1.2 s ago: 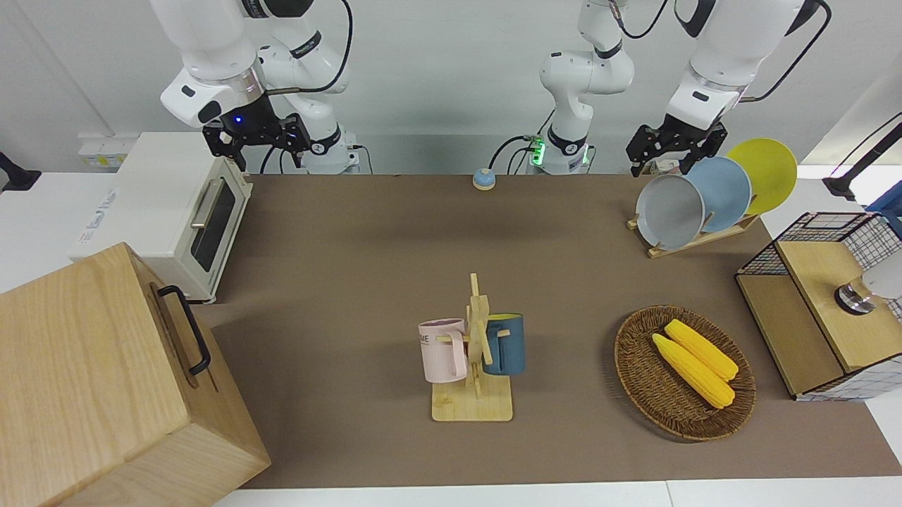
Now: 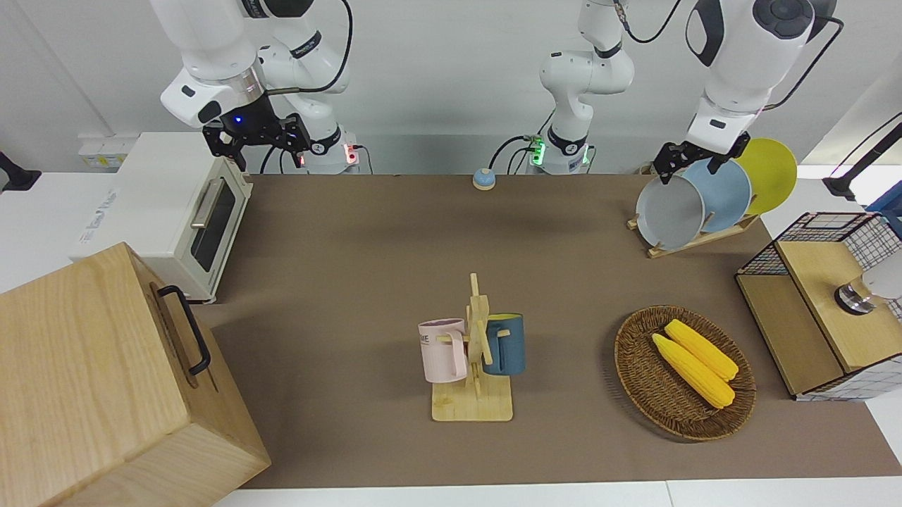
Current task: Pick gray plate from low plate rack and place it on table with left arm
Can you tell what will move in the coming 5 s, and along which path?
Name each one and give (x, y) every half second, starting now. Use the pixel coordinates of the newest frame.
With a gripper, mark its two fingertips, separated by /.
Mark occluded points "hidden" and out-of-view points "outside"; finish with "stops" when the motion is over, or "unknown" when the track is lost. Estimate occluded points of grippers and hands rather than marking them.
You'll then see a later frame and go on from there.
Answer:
gray plate: (669, 211) (669, 211) (669, 211) (669, 211) (669, 211) (669, 211) (669, 211) (673, 209) (682, 206) (681, 195) (678, 183)
robot's left gripper: (666, 181)/(709, 171) (699, 178)/(740, 168) (684, 196)/(723, 187) (682, 195)/(718, 186) (681, 194)/(709, 188) (694, 193)/(698, 192) (695, 193)/(699, 192) (699, 192)/(703, 191) (712, 188)/(715, 187) (718, 180)/(722, 179) (709, 161)/(712, 160)

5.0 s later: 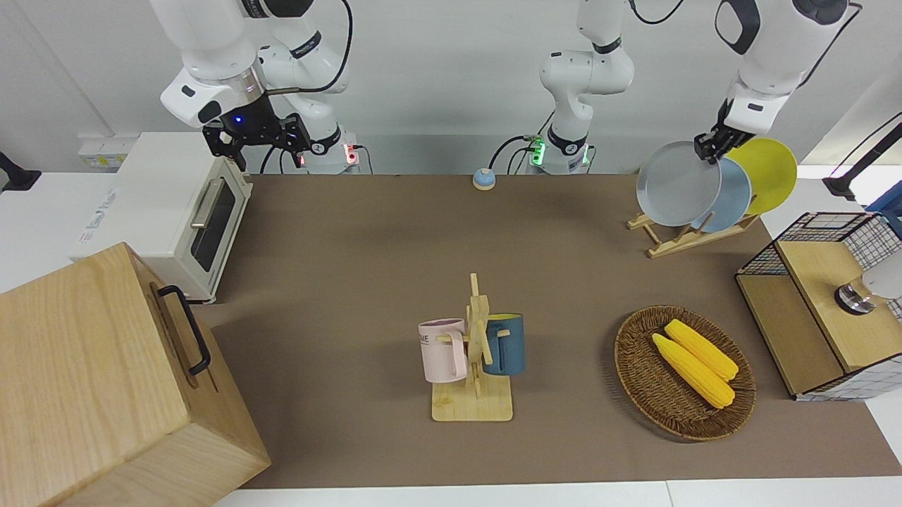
gray plate: (678, 183) (652, 163) (617, 163) (598, 187) (579, 211) (563, 231) (557, 237) (555, 248) stops
robot's left gripper: (709, 161)/(712, 160) (683, 137)/(686, 136) (647, 142)/(651, 140) (617, 181)/(620, 180) (601, 202)/(604, 201) (590, 216)/(593, 215) (585, 224)/(588, 223) (579, 227)/(596, 223) (588, 220)/(622, 212) (628, 179)/(670, 175) (646, 156)/(693, 155)

